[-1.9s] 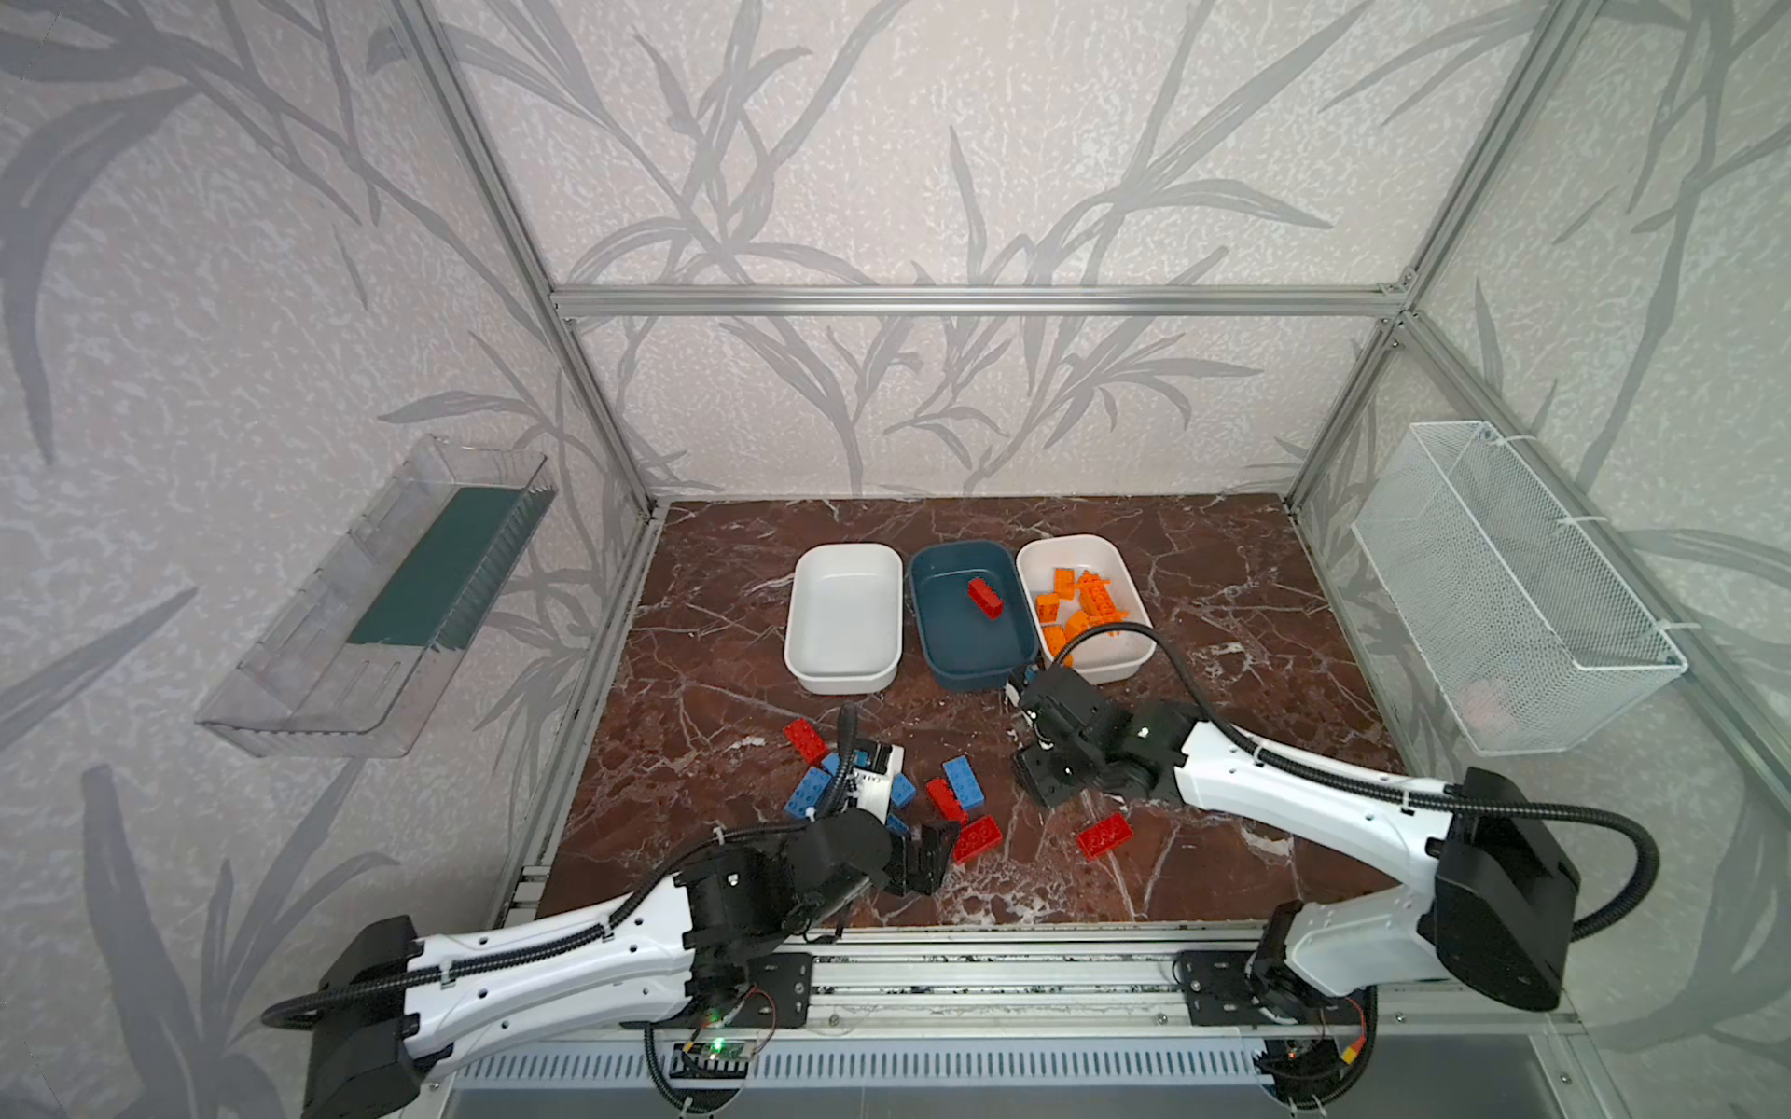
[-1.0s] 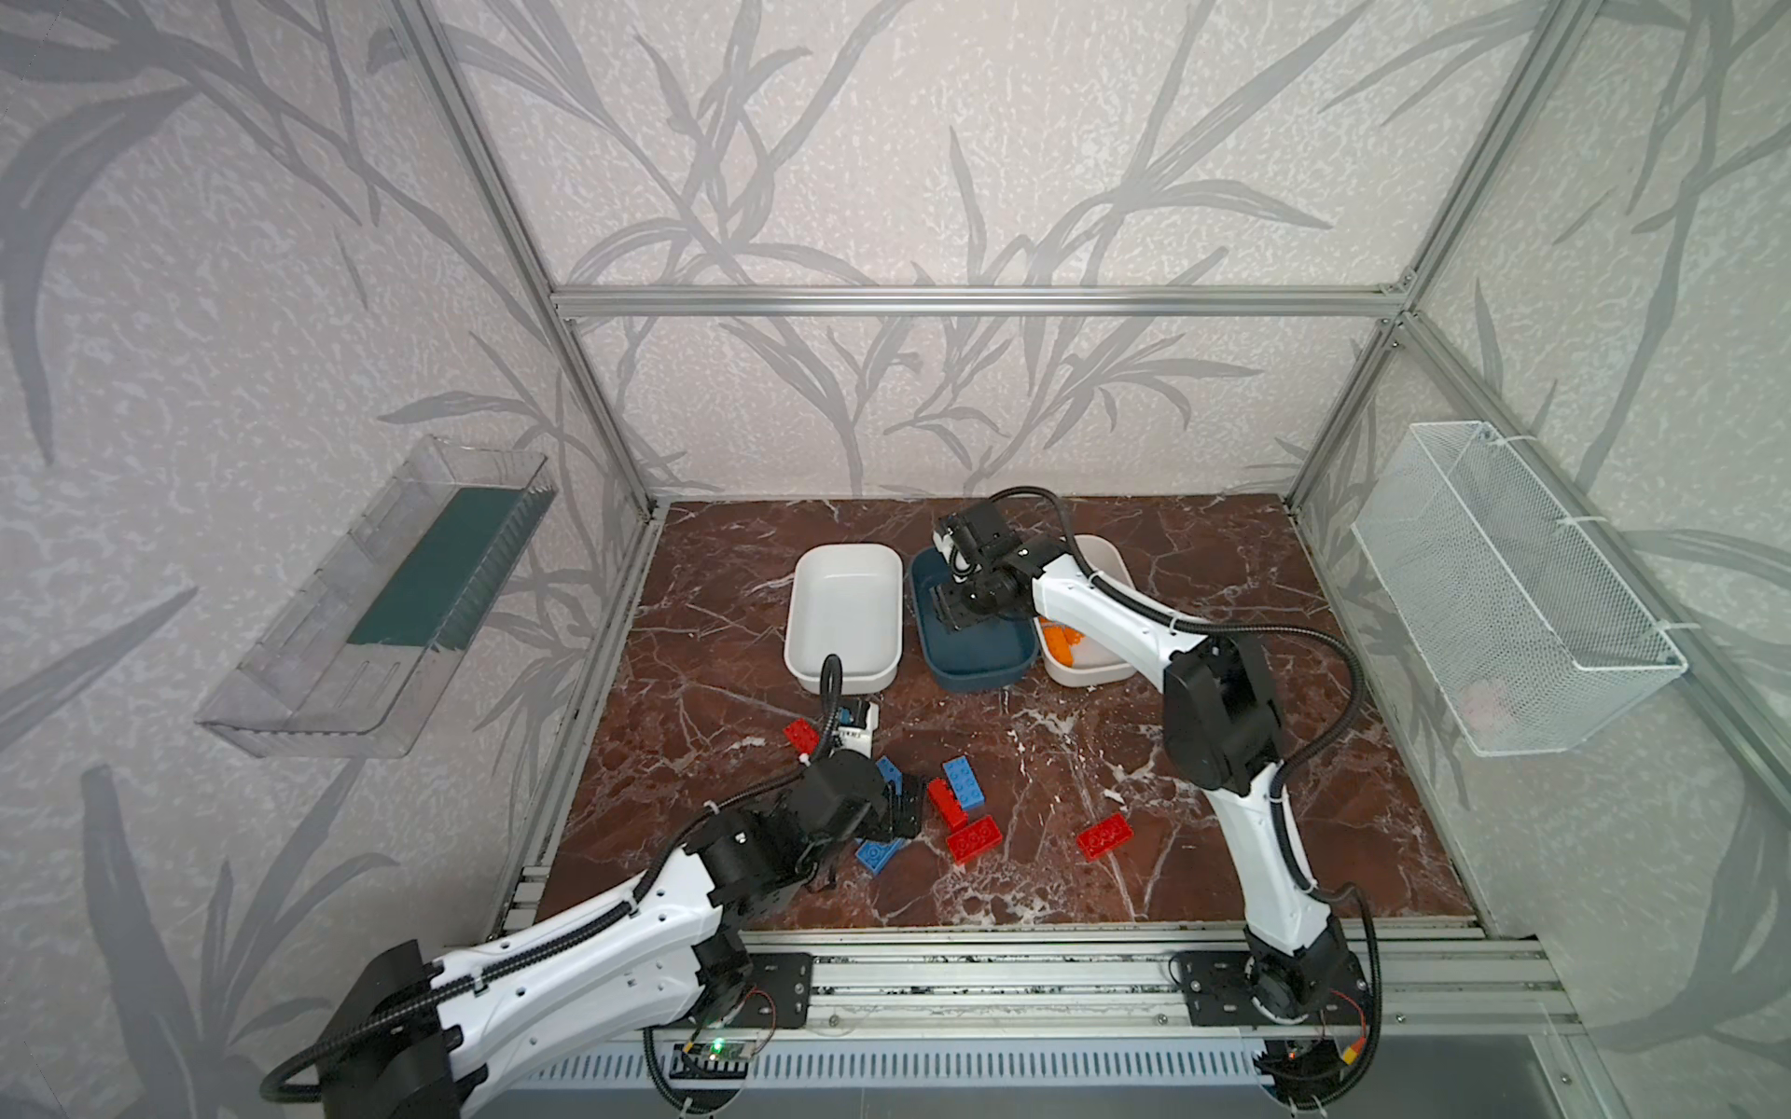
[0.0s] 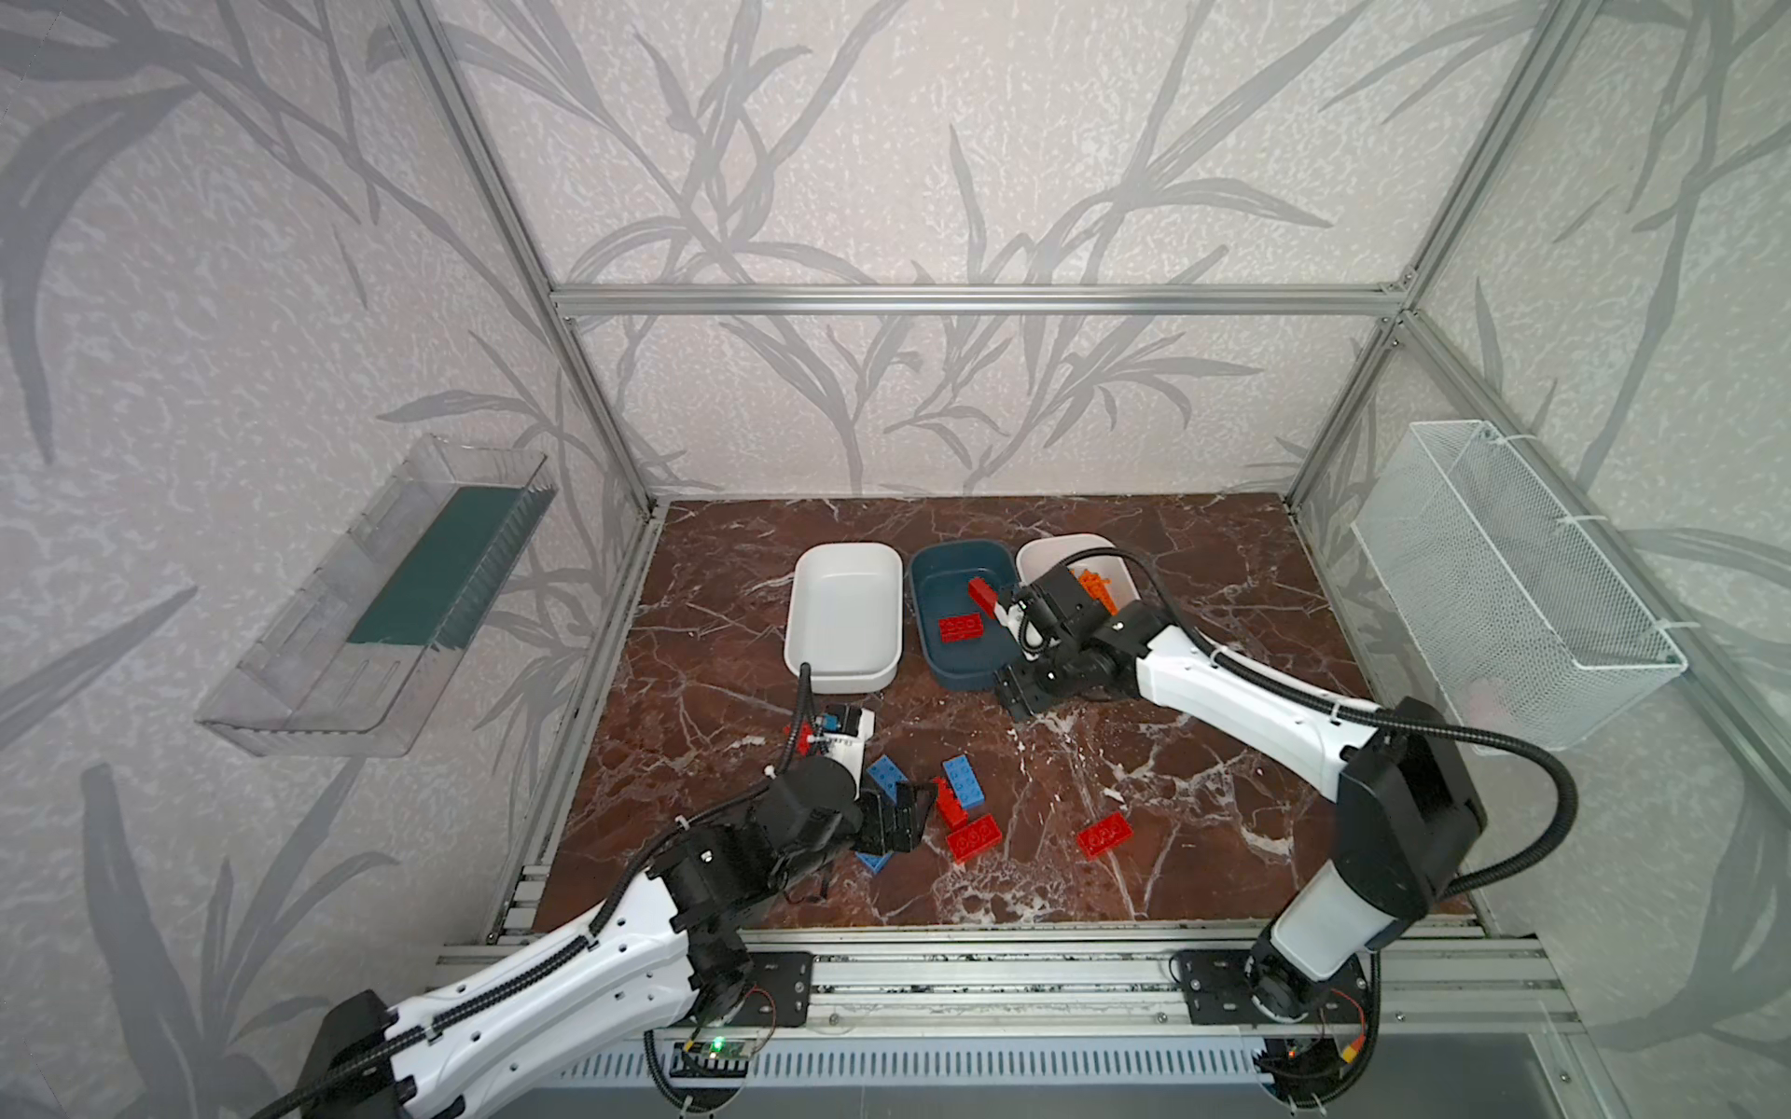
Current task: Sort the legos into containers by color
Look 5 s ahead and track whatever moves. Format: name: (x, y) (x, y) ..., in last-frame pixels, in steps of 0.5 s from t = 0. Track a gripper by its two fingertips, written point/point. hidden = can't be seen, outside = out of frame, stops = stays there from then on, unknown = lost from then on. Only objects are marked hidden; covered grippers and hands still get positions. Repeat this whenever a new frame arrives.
red lego brick: (1103, 834) hidden hidden hidden hidden hidden hidden (949, 601) stops
robot's left gripper: (874, 781)/(936, 791) (905, 813)/(965, 834) (921, 824)/(982, 850) (916, 815)/(978, 840) (897, 809)/(960, 832) (867, 784)/(933, 802) (866, 762)/(932, 773) (855, 768)/(918, 778) (841, 803)/(895, 811) (832, 815)/(884, 821) (830, 819)/(883, 824)
robot's right gripper: (998, 695)/(1044, 674) (1057, 816)/(1112, 789) (1071, 845)/(1127, 820) (1075, 840)/(1114, 824) (1033, 760)/(1073, 742) (959, 621)/(995, 607) (930, 586)/(972, 571) (947, 656)/(993, 634) (946, 826)/(995, 787) (943, 847)/(992, 811) (952, 846)/(990, 820)

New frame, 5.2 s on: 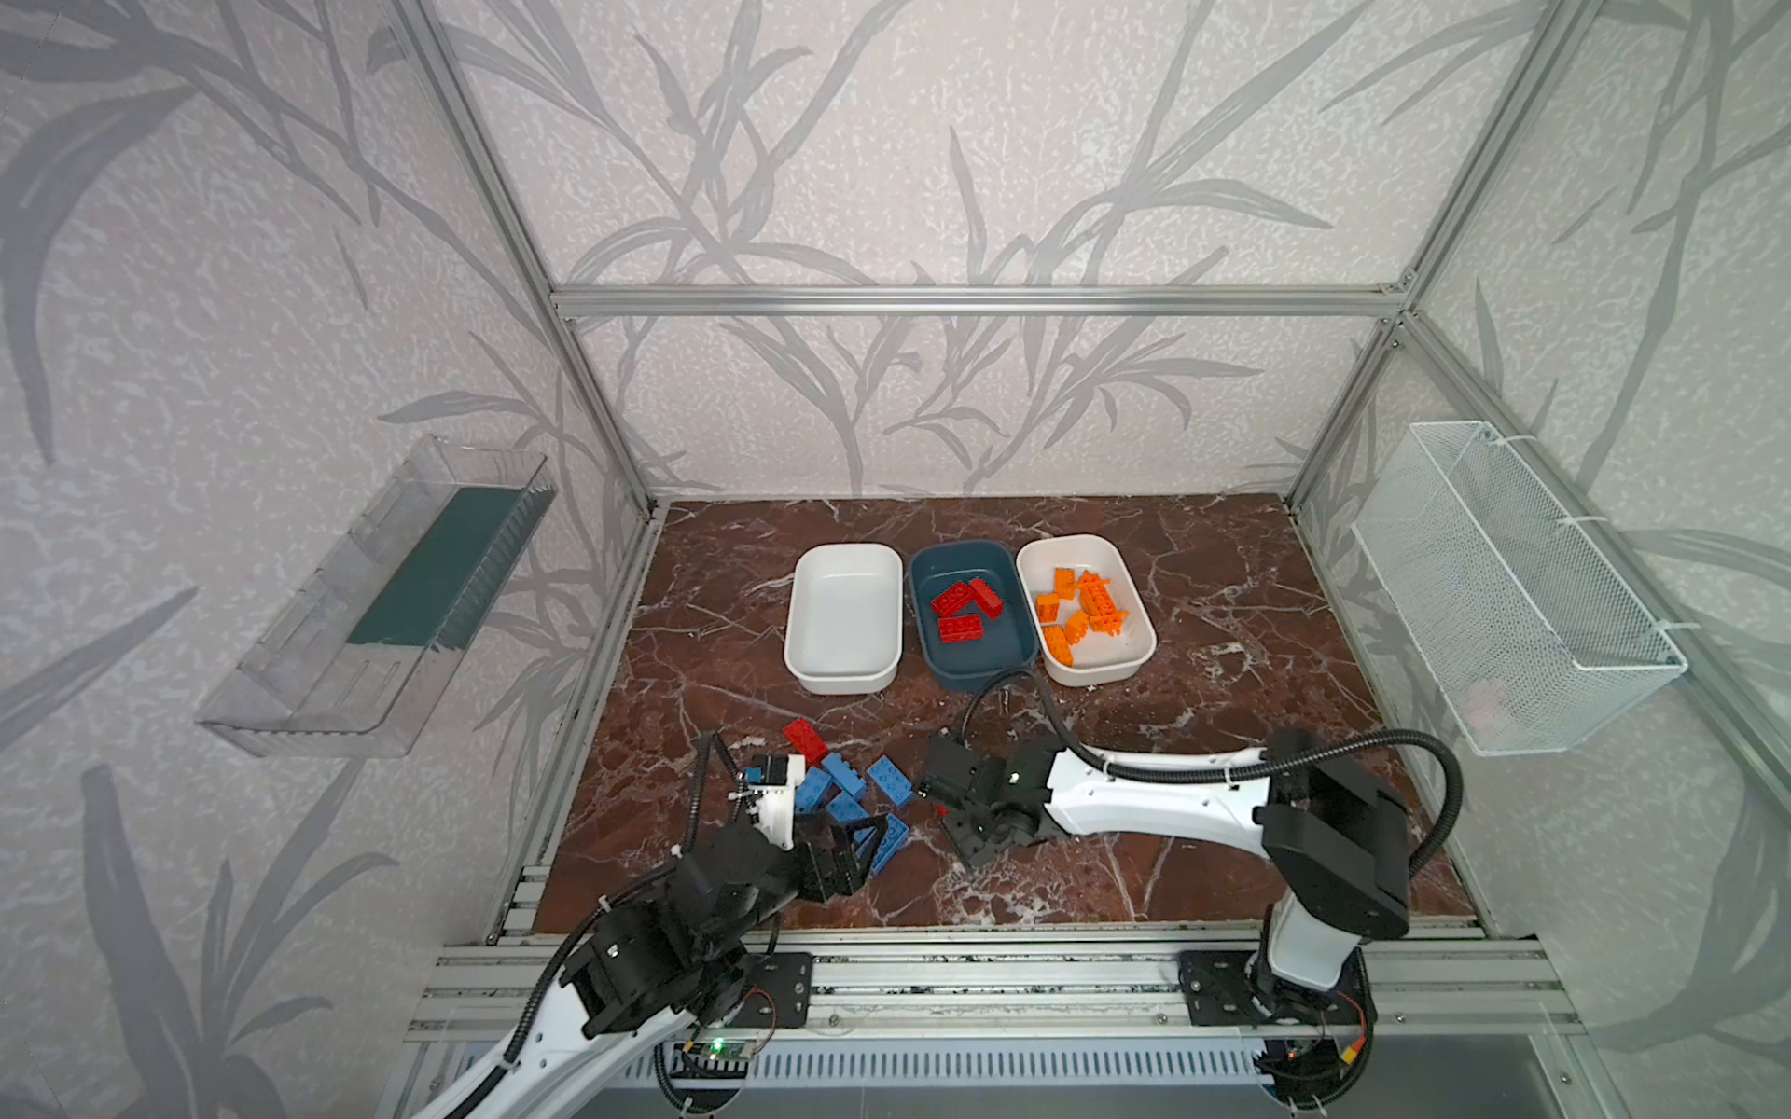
robot's left gripper: (833, 820)/(885, 824) (858, 814)/(917, 816) (905, 737)/(968, 743) (888, 745)/(952, 750) (848, 783)/(908, 785) (832, 806)/(887, 804) (825, 817)/(878, 814) (824, 820)/(877, 816) (823, 821)/(877, 817) (821, 821)/(876, 816) (824, 792)/(889, 786)
robot's right gripper: (961, 838)/(998, 812) (990, 702)/(1030, 686) (962, 600)/(997, 588) (941, 594)/(984, 579) (957, 707)/(988, 690) (945, 819)/(970, 798) (934, 827)/(956, 809) (930, 825)/(950, 809) (930, 821)/(940, 812) (939, 788)/(951, 779) (981, 627)/(993, 622)

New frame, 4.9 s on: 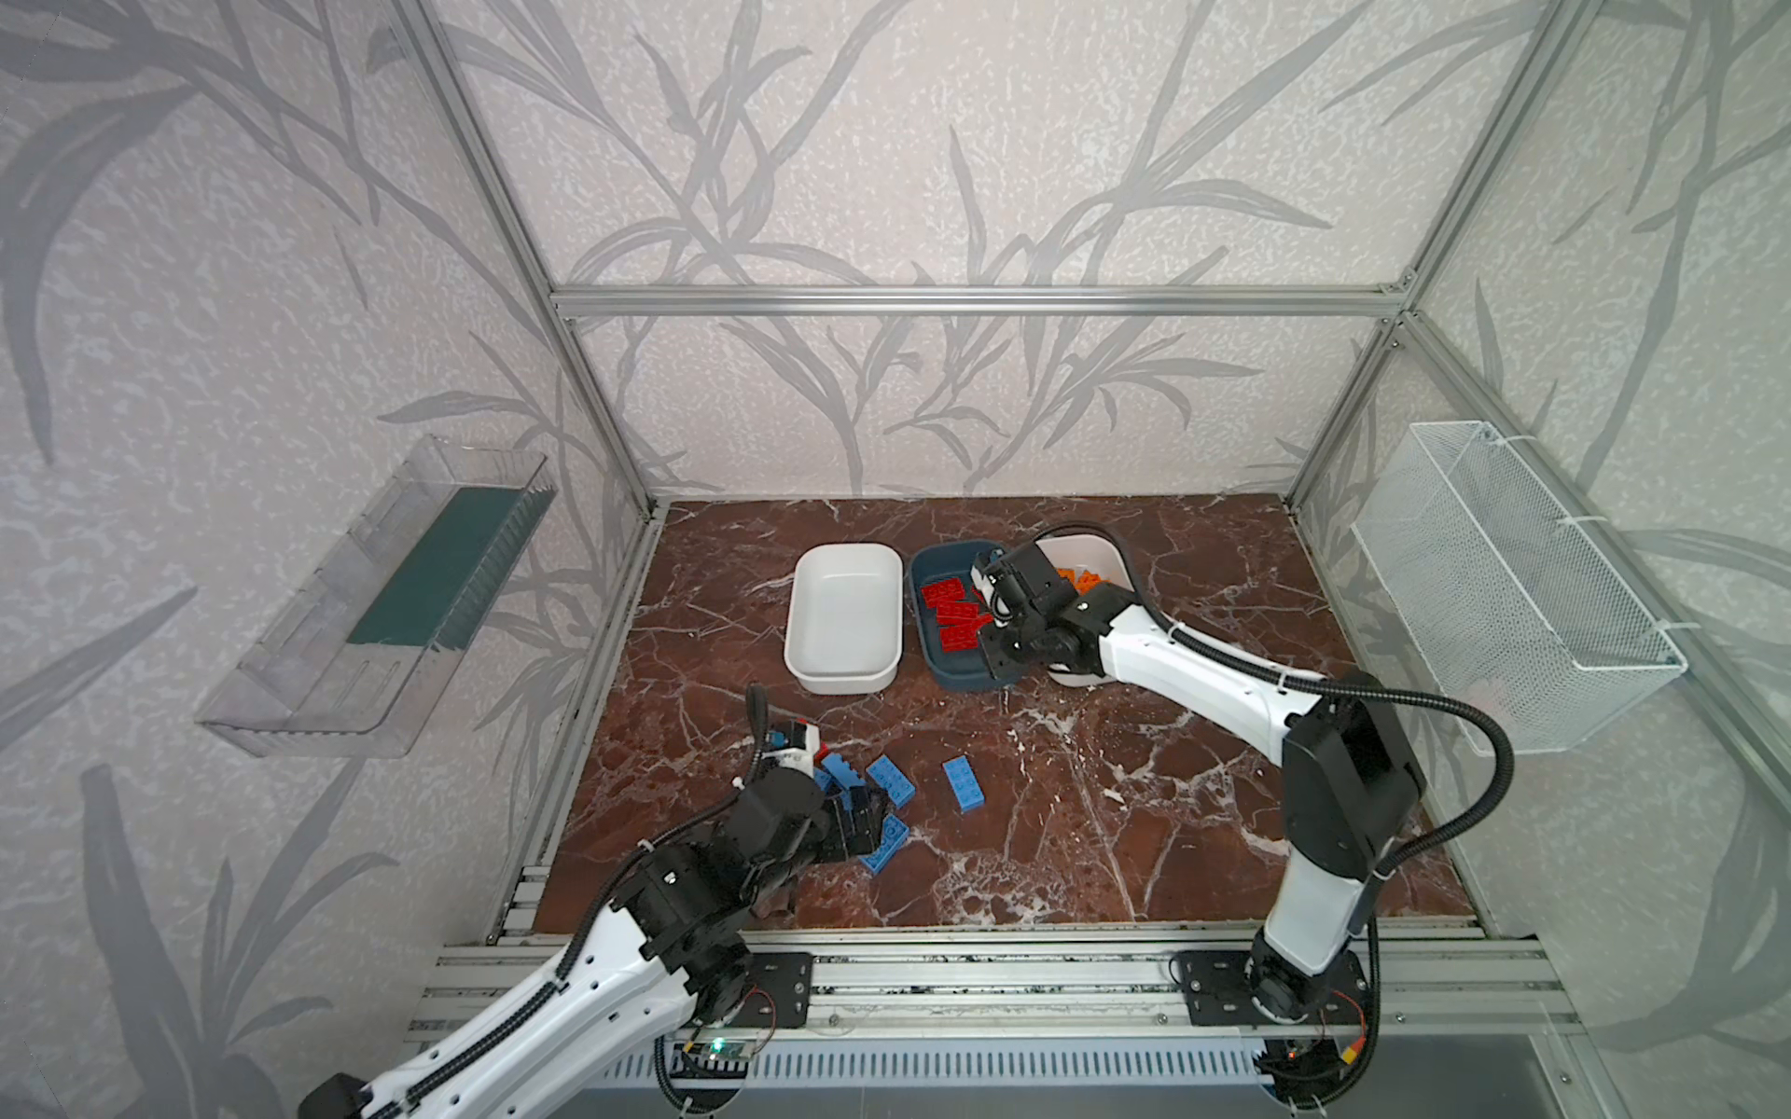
red lego brick: hidden hidden hidden hidden hidden (806, 741) (800, 741) (880, 660) (958, 615) (993, 613) (993, 613)
robot's left gripper: (823, 804)/(886, 797) (811, 744)/(879, 729) (792, 748)/(857, 722) (777, 763)/(840, 731) (765, 757)/(823, 724) (791, 741)/(819, 726) (789, 736)/(806, 727) (848, 636)/(865, 630) (956, 580)/(972, 577) (968, 576)/(1014, 568) (888, 653)/(945, 647)
robot's right gripper: (983, 650)/(996, 645) (959, 603)/(980, 596) (967, 633)/(1015, 616) (984, 743)/(1036, 715) (1007, 768)/(1058, 740) (1010, 768)/(1061, 740) (1011, 767)/(1063, 739) (1038, 775)/(1090, 748) (1073, 786)/(1129, 760) (1088, 795)/(1147, 771) (1074, 808)/(1130, 777)

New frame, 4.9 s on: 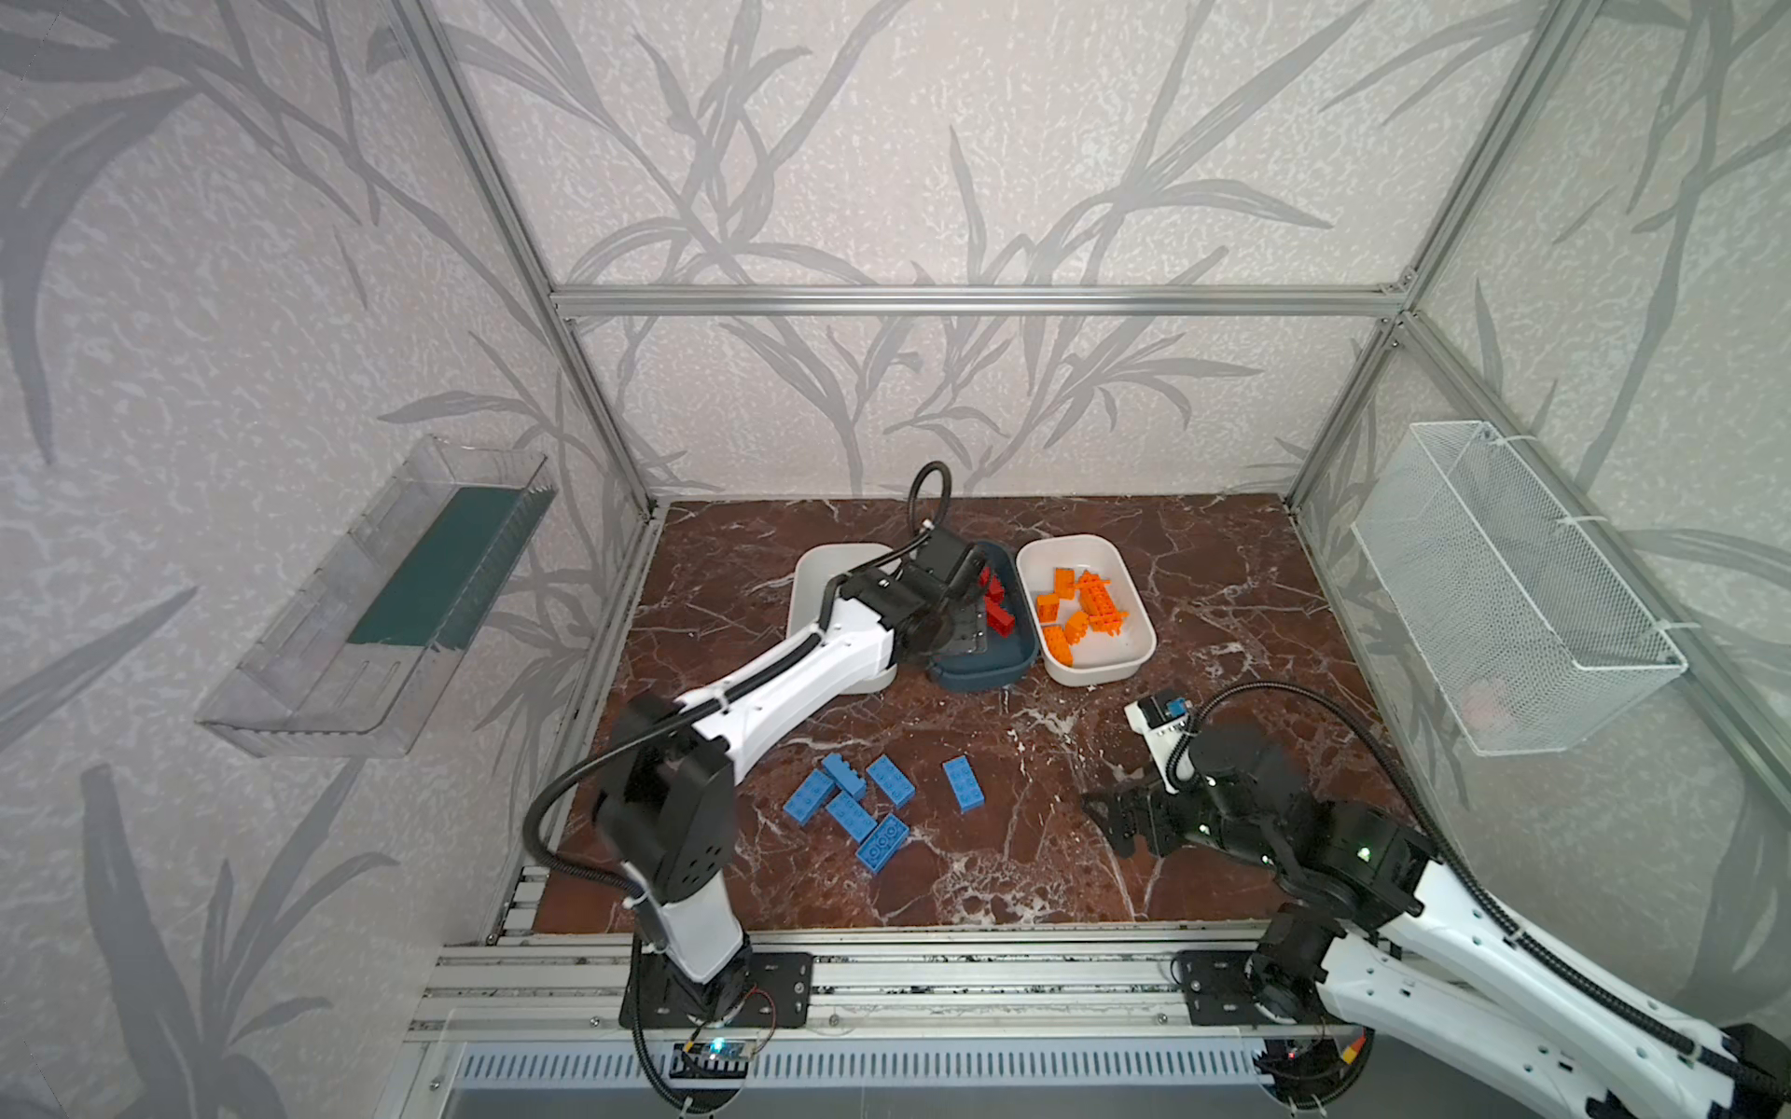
blue lego brick: (842, 772) (842, 772) hidden hidden hidden hidden hidden hidden hidden (865, 587) (865, 585)
blue lego brick: (890, 781) (890, 781) (890, 781) (890, 781) (890, 774) (915, 761) (941, 736) stops
robot's left gripper: (917, 628)/(972, 624) (818, 752)/(869, 737) (819, 769)/(865, 752) (836, 778)/(871, 766) (863, 754)/(880, 748) (861, 754)/(871, 751) (858, 752)/(867, 749) (851, 683)/(861, 679) (840, 594)/(852, 589) (844, 589)/(879, 577) (900, 706)/(950, 695)
robot's right gripper: (1081, 800)/(1138, 771) (1031, 832)/(1086, 791) (1012, 838)/(1068, 794) (1014, 833)/(1071, 790) (1020, 834)/(1078, 792) (1023, 832)/(1081, 790) (1024, 830)/(1083, 788) (1026, 828)/(1084, 786) (1033, 824)/(1092, 783) stops

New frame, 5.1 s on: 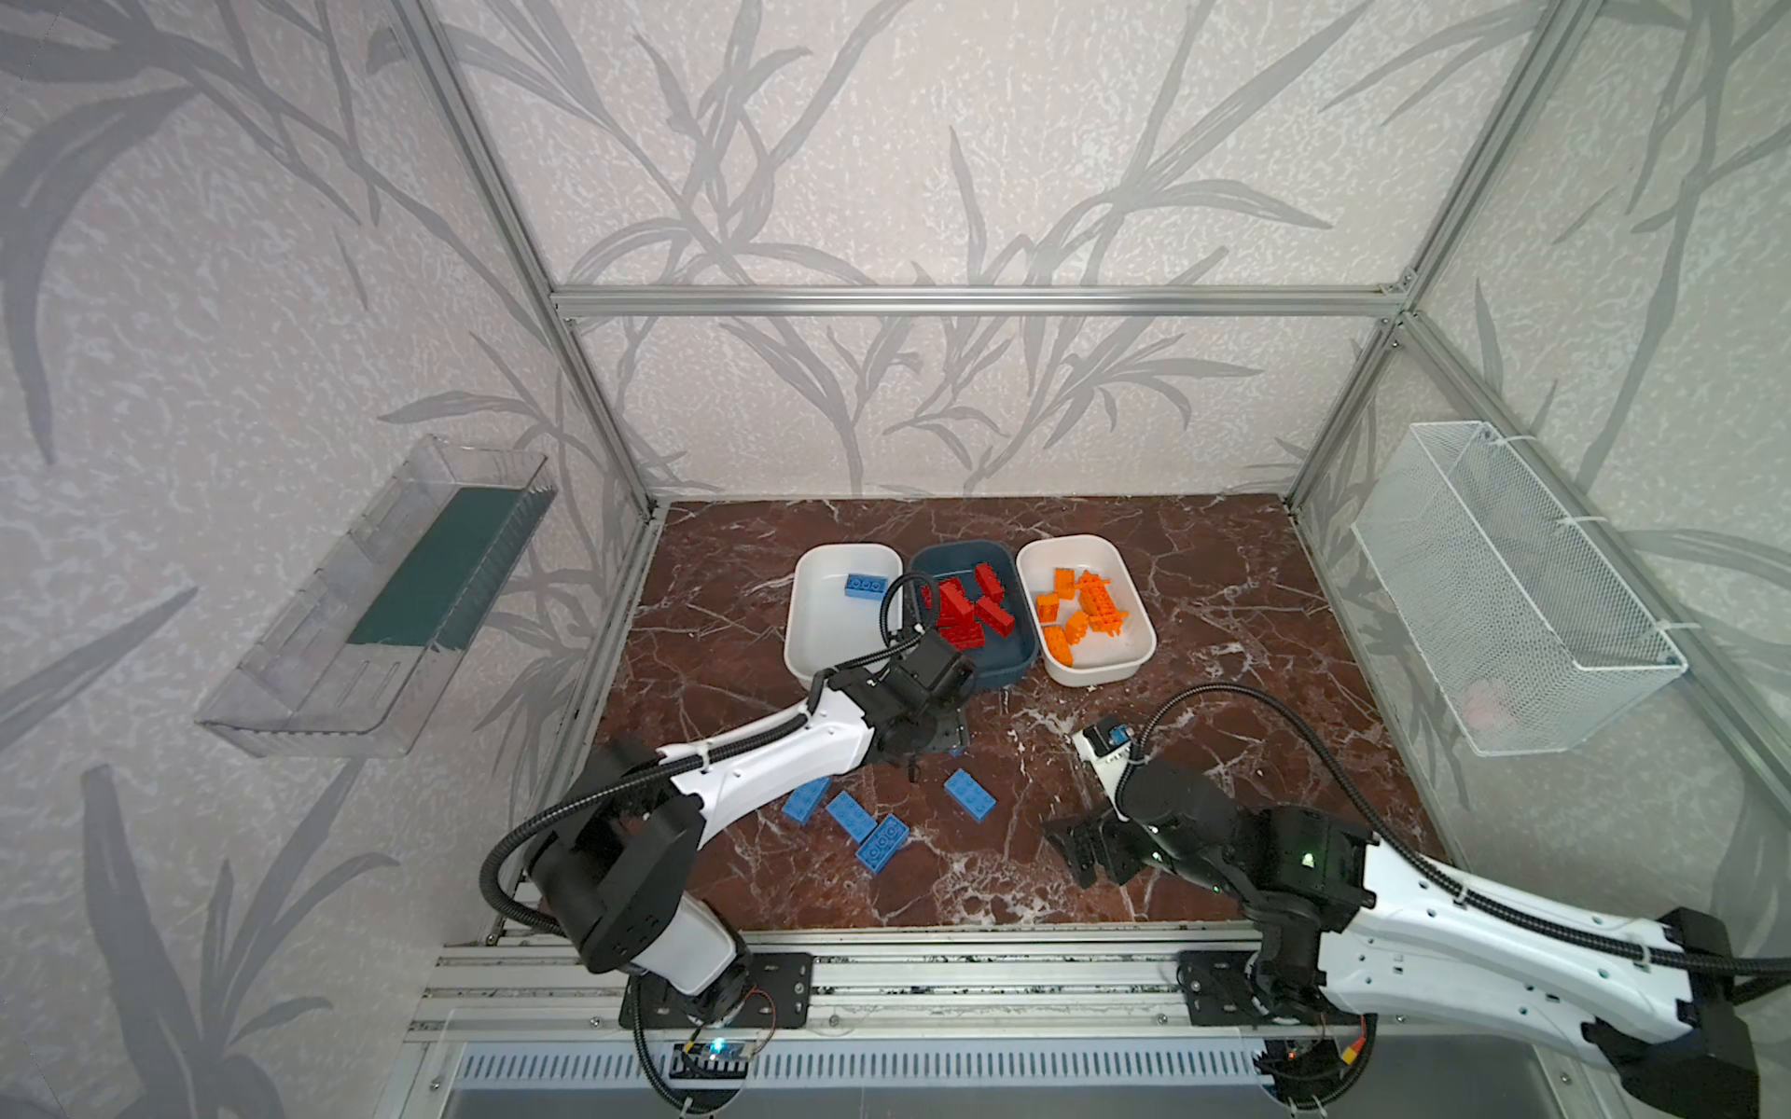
blue lego brick: (946, 730) hidden hidden hidden hidden hidden hidden hidden (828, 615) stops
robot's left gripper: (905, 731)/(956, 719) (934, 731)/(984, 719) (945, 733)/(976, 726) (925, 736)/(943, 733) (853, 664)/(872, 657) (823, 607)/(840, 601) (810, 598)/(847, 588) (800, 647)/(845, 631) (766, 797)/(813, 775) (778, 804)/(823, 782) (783, 808)/(829, 788)
robot's right gripper: (1045, 825)/(1104, 785) (1072, 835)/(1128, 797) (1080, 840)/(1137, 802) (1080, 840)/(1137, 802) (1066, 841)/(1124, 803) (1056, 834)/(1114, 796) (1045, 824)/(1104, 782) (1035, 825)/(1092, 783) (1026, 844)/(1080, 799) (1020, 859)/(1075, 811) (1019, 859)/(1075, 812)

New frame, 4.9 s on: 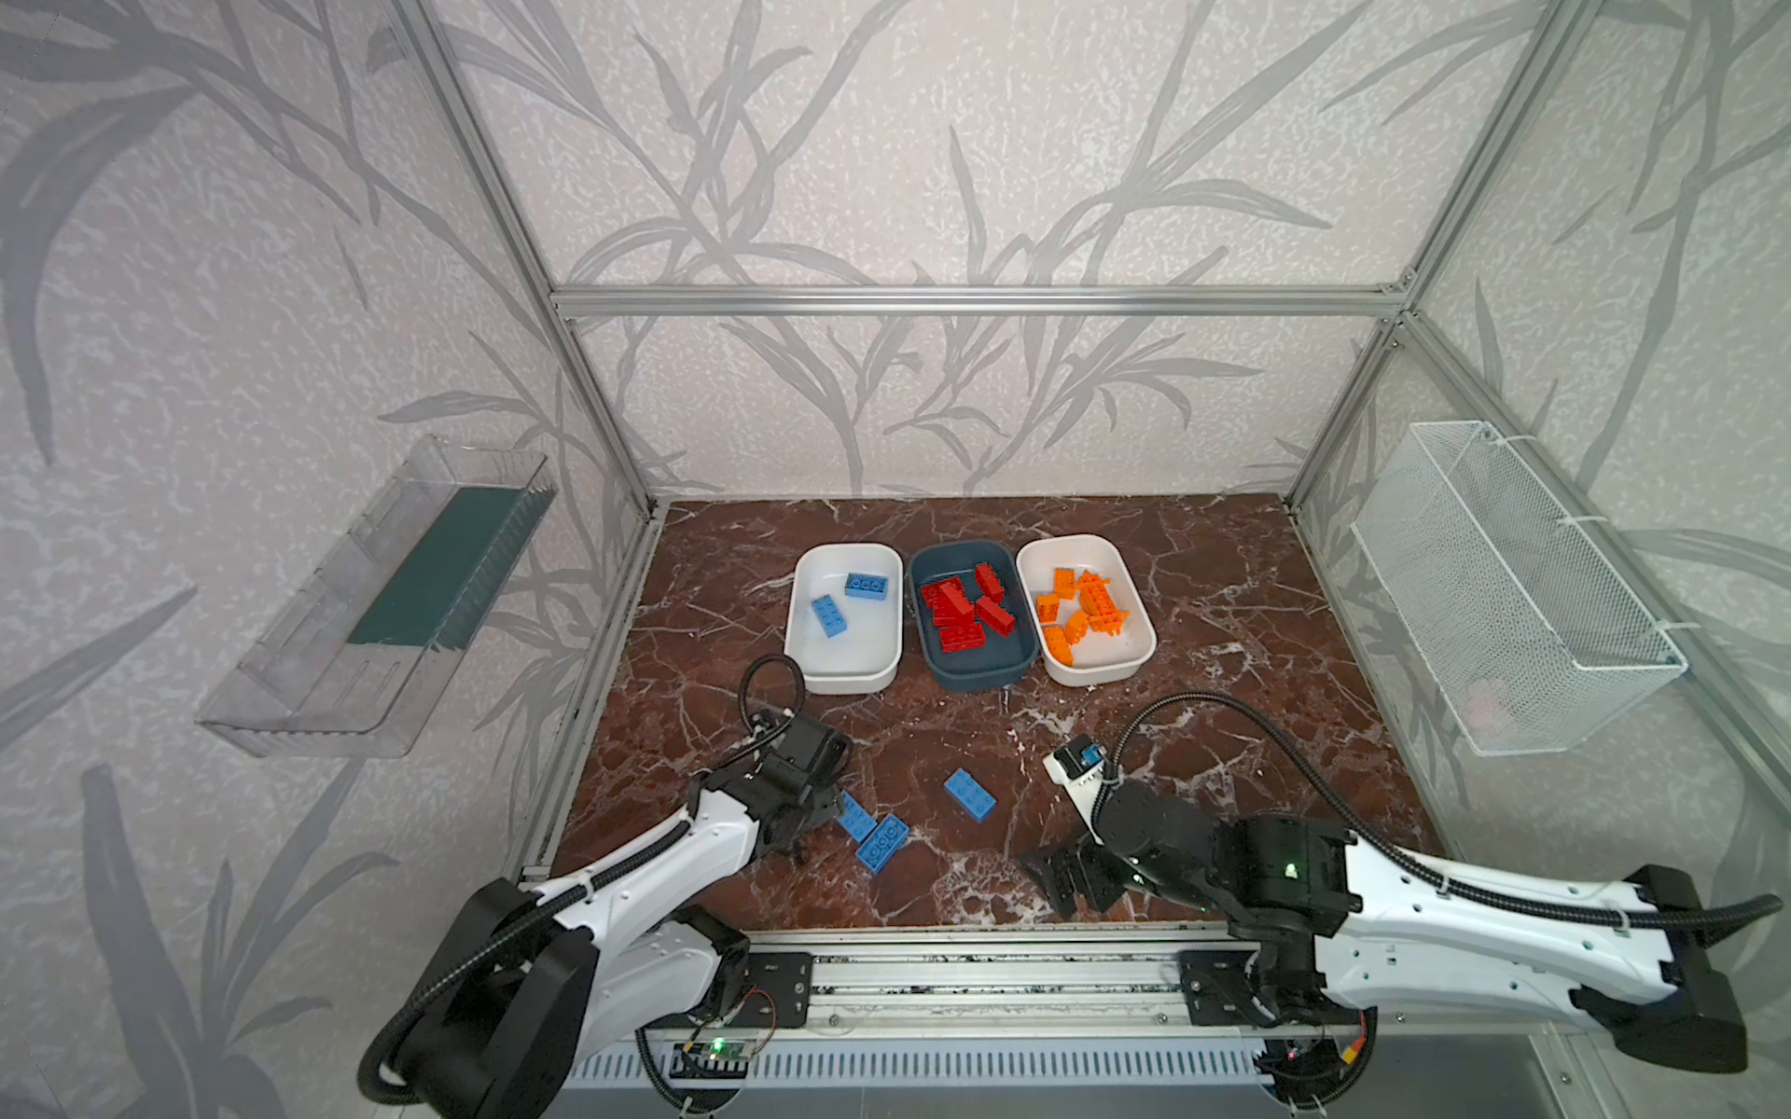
robot's left gripper: (780, 813)/(826, 792) (793, 800)/(824, 787) (796, 748)/(815, 739) (820, 660)/(838, 652) (857, 623)/(879, 616) (841, 639)/(885, 623) (816, 758)/(864, 736) (816, 829)/(863, 803) (831, 836)/(878, 812) (849, 817)/(887, 800) (859, 813)/(877, 806)
robot's right gripper: (1019, 859)/(1075, 812) (1021, 852)/(1078, 807) (1023, 852)/(1080, 807) (1035, 841)/(1094, 797) (1044, 825)/(1105, 786) (1042, 829)/(1102, 790) (1015, 855)/(1072, 808) (992, 888)/(1046, 833) (1019, 879)/(1073, 830) (1039, 876)/(1094, 830) (1051, 871)/(1106, 826)

